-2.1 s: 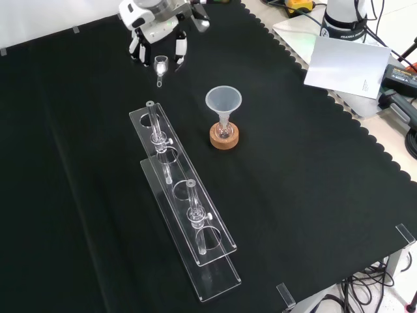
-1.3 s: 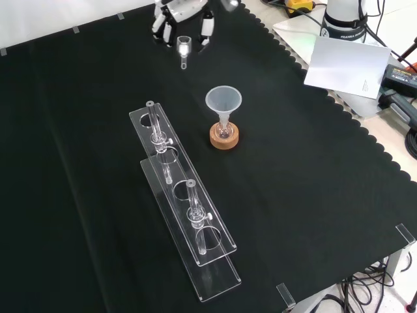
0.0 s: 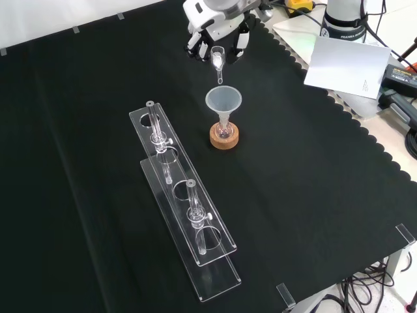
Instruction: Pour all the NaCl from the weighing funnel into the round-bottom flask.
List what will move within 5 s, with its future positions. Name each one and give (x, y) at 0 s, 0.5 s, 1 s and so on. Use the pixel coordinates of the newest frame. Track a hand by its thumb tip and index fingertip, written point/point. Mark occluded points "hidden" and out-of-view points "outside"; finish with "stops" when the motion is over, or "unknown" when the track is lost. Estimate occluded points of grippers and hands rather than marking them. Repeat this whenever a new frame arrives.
glass weighing funnel: (218, 61) (218, 63) (220, 65) (226, 66) (225, 56) (214, 57) (220, 63) (222, 68) (224, 72) stops
five-fingered robot hand: (235, 59)/(204, 59) (235, 61)/(204, 62) (237, 62)/(206, 65) (244, 62)/(212, 65) (245, 51)/(211, 54) (232, 55)/(200, 55) (237, 61)/(206, 63) (239, 64)/(208, 67) (242, 67)/(210, 71) stops

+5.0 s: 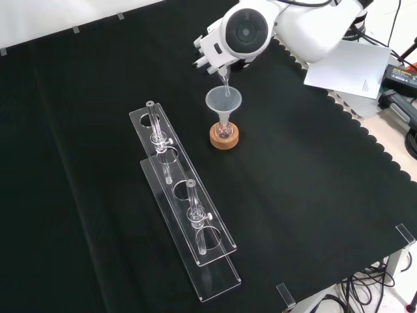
glass weighing funnel: (224, 73) (224, 72) (223, 70) (223, 73) (224, 75) (225, 78) (226, 82) hidden hidden hidden (225, 67)
five-fingered robot hand: (242, 67)/(211, 73) (241, 67)/(211, 73) (240, 65)/(210, 72) (240, 66)/(210, 73) (240, 67)/(210, 75) (240, 69)/(211, 77) (241, 72)/(212, 80) (243, 74)/(215, 82) (243, 75)/(215, 82) (242, 73)/(214, 80) (242, 65)/(213, 72)

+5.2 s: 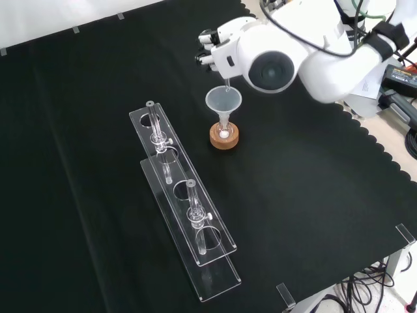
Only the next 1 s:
glass weighing funnel: (225, 67) (223, 60) (212, 42)
five-fingered robot hand: (242, 62)/(212, 69) (244, 54)/(208, 57) (232, 39)/(197, 37)

